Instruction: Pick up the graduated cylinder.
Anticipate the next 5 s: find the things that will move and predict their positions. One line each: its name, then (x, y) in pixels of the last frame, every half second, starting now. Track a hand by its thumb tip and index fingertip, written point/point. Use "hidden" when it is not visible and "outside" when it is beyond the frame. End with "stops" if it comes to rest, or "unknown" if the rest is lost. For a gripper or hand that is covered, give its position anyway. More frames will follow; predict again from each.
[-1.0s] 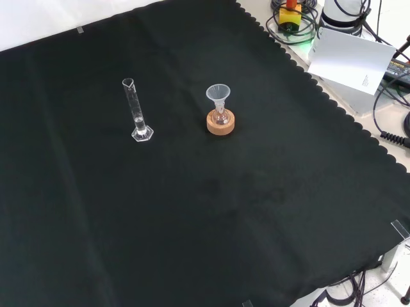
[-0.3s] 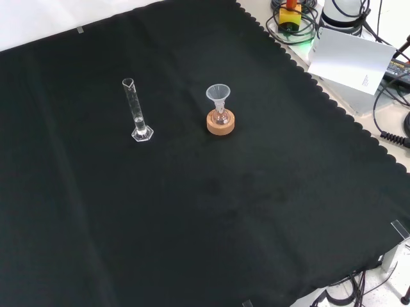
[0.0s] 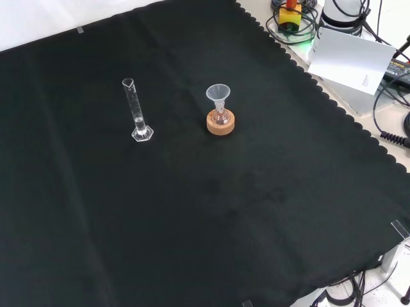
white and black robot hand: outside outside (181, 5)/(142, 0) (169, 44)/(127, 36) (158, 50)/(114, 42) (150, 69)/(111, 64) (145, 75)/(109, 72) (148, 83)/(111, 83) (152, 94)/(115, 96) (152, 99)/(117, 102) (151, 102)/(118, 107)

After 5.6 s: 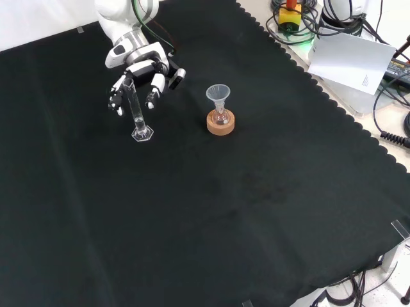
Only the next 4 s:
clear glass graduated cylinder: (136, 110) (136, 110) (136, 110) (136, 110) (136, 110) (136, 107) (136, 103) (137, 93) (144, 75)
white and black robot hand: (151, 107)/(119, 113) (149, 108)/(120, 115) (148, 110)/(121, 118) (146, 110)/(122, 118) (145, 109)/(123, 117) (144, 108)/(125, 116) (142, 107)/(127, 113) (143, 99)/(128, 103) (151, 83)/(135, 86)

